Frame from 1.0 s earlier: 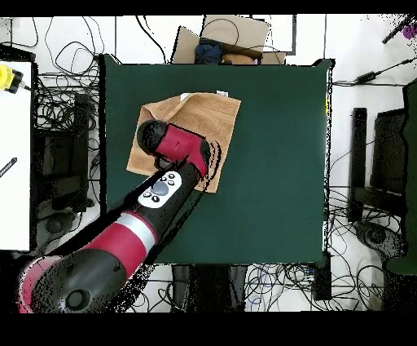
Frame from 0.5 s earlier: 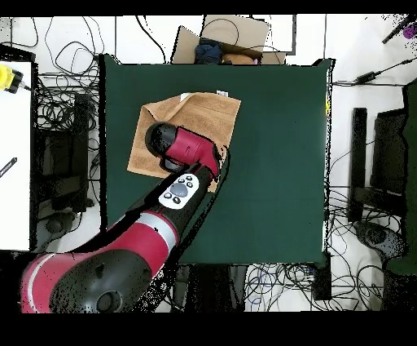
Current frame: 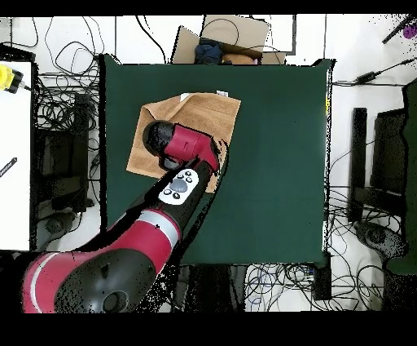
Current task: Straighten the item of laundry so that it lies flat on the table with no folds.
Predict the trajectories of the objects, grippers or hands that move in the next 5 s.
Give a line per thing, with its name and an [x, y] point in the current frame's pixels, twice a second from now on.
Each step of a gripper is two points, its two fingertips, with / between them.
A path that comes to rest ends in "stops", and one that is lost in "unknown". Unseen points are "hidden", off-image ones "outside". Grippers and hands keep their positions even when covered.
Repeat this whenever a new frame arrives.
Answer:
gripper: [183, 164]/[194, 165] [174, 170]/[186, 169] [166, 161]/[178, 159] [162, 139]/[174, 136] [163, 113]/[174, 110] [163, 99]/[174, 97] [163, 98]/[175, 96] [161, 99]/[173, 98] [151, 111]/[163, 109] [147, 103]/[159, 100] [150, 103]/[162, 100]

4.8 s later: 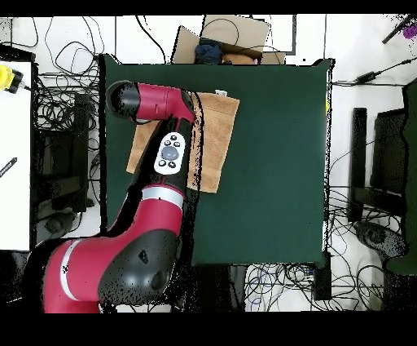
gripper: [150, 102]/[161, 99] [149, 100]/[160, 97] [148, 88]/[160, 85] [148, 115]/[159, 112] [146, 115]/[157, 112] [146, 126]/[158, 122] [156, 128]/[167, 123] [159, 103]/[169, 98] [153, 78]/[164, 74] [148, 78]/[159, 73] [151, 96]/[162, 92]

